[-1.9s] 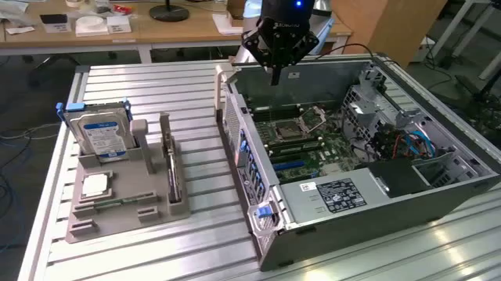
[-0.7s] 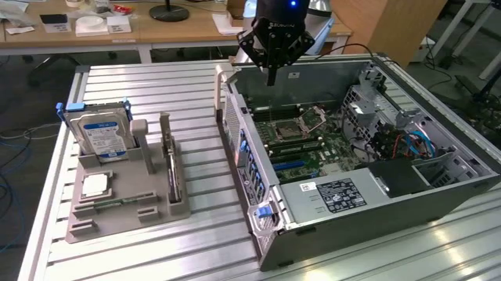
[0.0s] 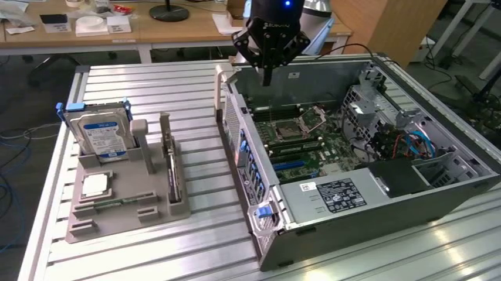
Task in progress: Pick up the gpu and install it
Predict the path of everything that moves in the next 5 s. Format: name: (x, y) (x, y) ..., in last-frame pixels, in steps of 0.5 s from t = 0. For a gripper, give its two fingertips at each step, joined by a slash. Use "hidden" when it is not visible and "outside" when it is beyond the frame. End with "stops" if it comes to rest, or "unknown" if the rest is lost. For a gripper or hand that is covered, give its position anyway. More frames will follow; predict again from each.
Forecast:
gripper: (264, 83)/(264, 83) (262, 83)/(261, 83) (259, 83)/(259, 83) (256, 84)/(256, 84) (253, 84)/(253, 84) (250, 84)/(249, 84) (245, 85)/(245, 85) (241, 85)/(241, 85) (236, 86)/(236, 86) (231, 86)/(231, 86) (226, 87)/(226, 87)

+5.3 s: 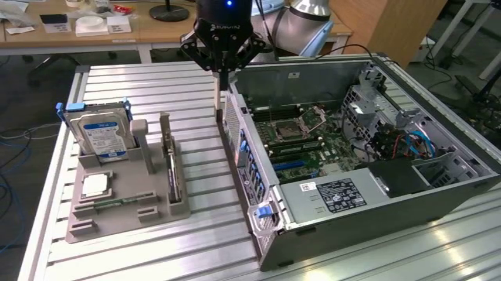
gripper: (222, 87)/(222, 87) (218, 88)/(217, 88) (215, 88)/(215, 88) (208, 89)/(208, 89) (201, 89)/(201, 89) (194, 90)/(194, 90) (186, 91)/(186, 91) (178, 92)/(178, 92) (170, 93)/(170, 93) (162, 94)/(162, 94) (154, 95)/(154, 95)

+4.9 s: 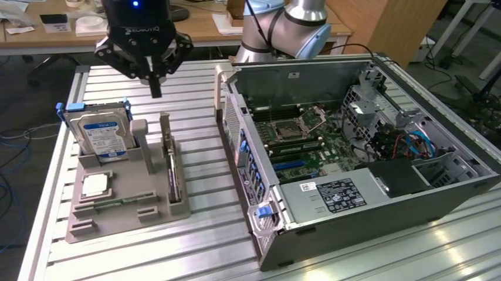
gripper: (156, 94)/(155, 94) (148, 95)/(147, 95) (147, 95)/(147, 95) (147, 95)/(147, 95) (147, 95)/(147, 95) (151, 95)/(142, 96) (157, 94)/(136, 96) (164, 92)/(129, 96) (165, 95)/(129, 100) (166, 100)/(130, 104) (166, 104)/(131, 108)

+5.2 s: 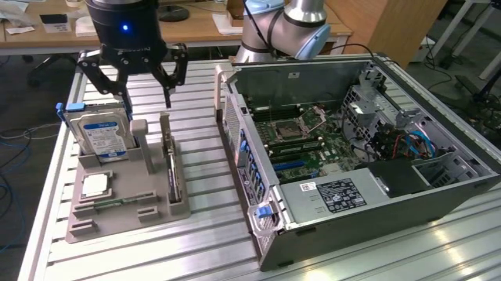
gripper: (167, 105)/(132, 109) (167, 110)/(132, 115) (168, 116)/(133, 120) (172, 118)/(137, 123) (173, 123)/(139, 127) (173, 127)/(140, 132) (174, 133)/(141, 138) (177, 137)/(144, 141) (179, 140)/(147, 145) (180, 143)/(148, 148) (180, 147)/(149, 152)

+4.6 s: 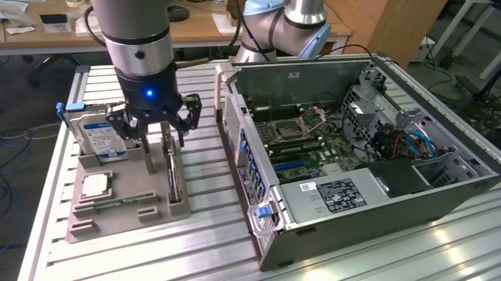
gripper: (180, 144)/(148, 149) (180, 147)/(149, 152) (181, 151)/(151, 156) (182, 155)/(152, 159) (182, 158)/(153, 162) (183, 161)/(153, 166) (183, 164)/(154, 168) (184, 166)/(155, 171) (184, 168)/(155, 172) (184, 170)/(156, 174) (185, 172)/(157, 176)

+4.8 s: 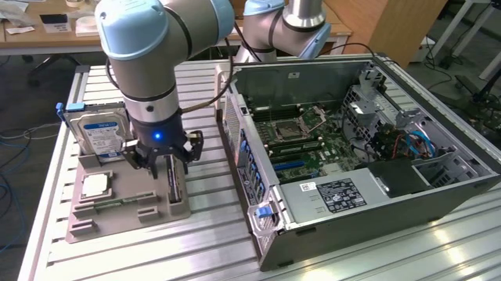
gripper: (185, 172)/(157, 176) (185, 172)/(157, 176) (183, 173)/(158, 176) (179, 174)/(163, 176) (178, 174)/(164, 177) (179, 175)/(164, 177) (179, 175)/(164, 177) (180, 174)/(165, 176) stops

